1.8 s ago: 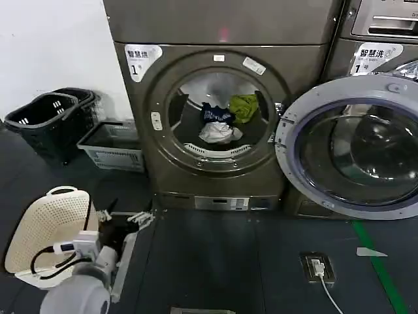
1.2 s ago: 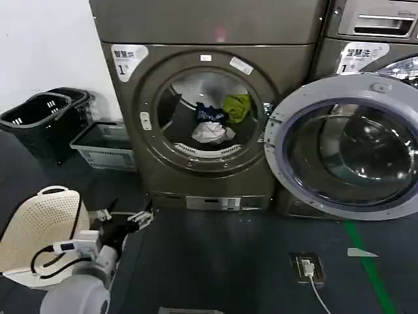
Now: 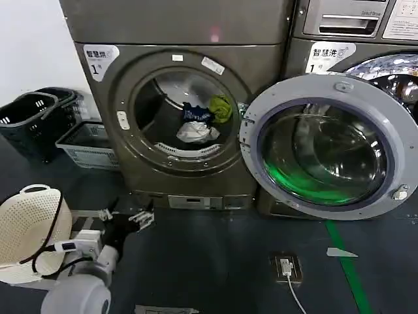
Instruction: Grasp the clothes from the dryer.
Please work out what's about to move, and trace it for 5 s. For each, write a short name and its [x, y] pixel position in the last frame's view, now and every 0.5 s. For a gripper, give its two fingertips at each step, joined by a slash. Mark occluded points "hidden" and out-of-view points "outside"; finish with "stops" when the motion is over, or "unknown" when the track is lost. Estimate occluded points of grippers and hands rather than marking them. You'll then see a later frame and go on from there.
white garment: [197, 132] [197, 132] [197, 134] [196, 138] [198, 142] [197, 145] [196, 149] [196, 154] [195, 159] [195, 164] [193, 171]
left gripper: [118, 198]/[153, 199] [122, 197]/[156, 199] [124, 196]/[158, 199] [126, 197]/[159, 199] [128, 197]/[162, 199] [131, 197]/[165, 199] [131, 196]/[164, 200] stops

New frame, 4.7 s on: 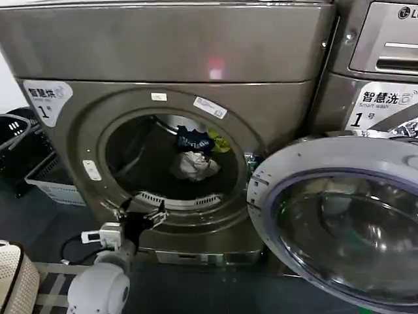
white garment: [195, 166] [193, 173] [191, 179] [191, 184] [191, 185] stops
left gripper: [131, 198]/[163, 200] [129, 200]/[163, 203] [128, 200]/[162, 204] [130, 197]/[163, 201] [138, 188]/[169, 192] [146, 180]/[174, 184] [156, 177]/[180, 178] [166, 180]/[188, 176] [176, 195]/[199, 184] [177, 198]/[196, 188] [181, 196]/[196, 189]

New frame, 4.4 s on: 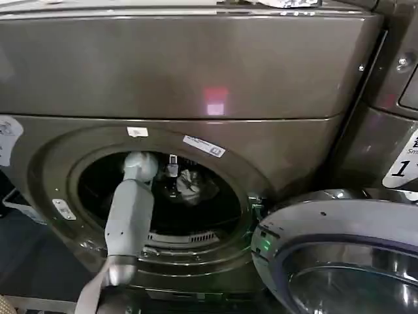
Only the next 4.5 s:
white garment: [191, 187] [192, 187] [193, 187] [196, 186] [199, 184] [197, 181] [185, 175] [181, 173] stops
left gripper: [176, 198]/[197, 188] [181, 196]/[196, 189] [185, 194]/[195, 189] [188, 191]/[196, 186] [191, 187]/[196, 184] [189, 180]/[193, 178] [179, 170]/[184, 169] [175, 167]/[180, 167] stops

